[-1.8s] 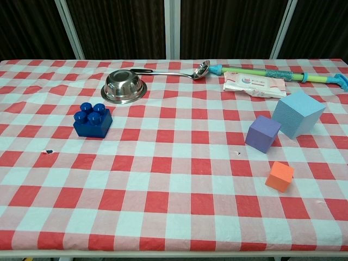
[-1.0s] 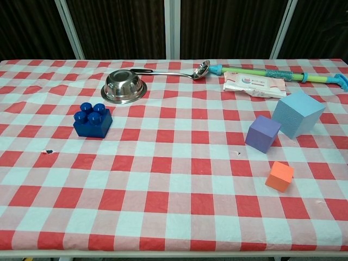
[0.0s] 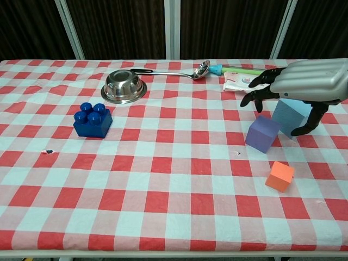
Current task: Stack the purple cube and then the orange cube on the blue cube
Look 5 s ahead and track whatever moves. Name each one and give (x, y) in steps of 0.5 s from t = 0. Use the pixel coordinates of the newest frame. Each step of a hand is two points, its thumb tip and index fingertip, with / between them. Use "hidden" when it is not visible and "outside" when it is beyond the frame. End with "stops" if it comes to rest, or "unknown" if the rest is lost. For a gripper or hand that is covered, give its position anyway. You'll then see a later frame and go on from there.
purple cube: (263, 134) (263, 134) (264, 123) (279, 100) (305, 78) (313, 85) (315, 90) (312, 93) stops
five-fingered robot hand: (292, 134)/(259, 111) (283, 139)/(253, 118) (279, 126)/(256, 107) (291, 103)/(273, 84) (317, 81)/(300, 62) (325, 87)/(309, 68) (326, 92)/(311, 73) (324, 97)/(306, 76) (323, 96)/(297, 68) (319, 117)/(281, 85) (313, 155)/(273, 128)

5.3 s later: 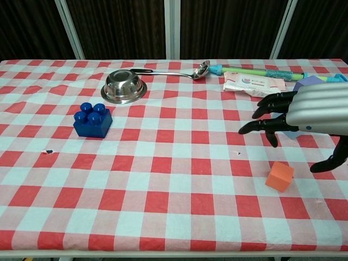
orange cube: (279, 177) (279, 177) (279, 177) (279, 177) (279, 177) (279, 173) (273, 125) (284, 46) (315, 44) (328, 63) (327, 69)
five-fingered robot hand: (311, 170)/(275, 146) (303, 178)/(271, 157) (297, 181)/(268, 161) (293, 183)/(266, 165) (291, 182)/(268, 166) (290, 178)/(272, 163) (284, 129)/(268, 113) (294, 49)/(278, 31) (323, 47)/(310, 30) (336, 65)/(324, 51) (333, 71)/(321, 57)

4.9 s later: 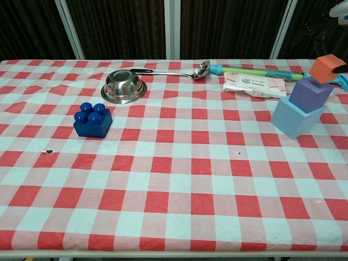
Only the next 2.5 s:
orange cube: (327, 69) (325, 71) (321, 74) stops
five-fingered robot hand: (333, 71)/(321, 57) (332, 73)/(320, 59) (328, 76)/(318, 62) (329, 80)/(311, 64) (332, 84)/(303, 63) outside

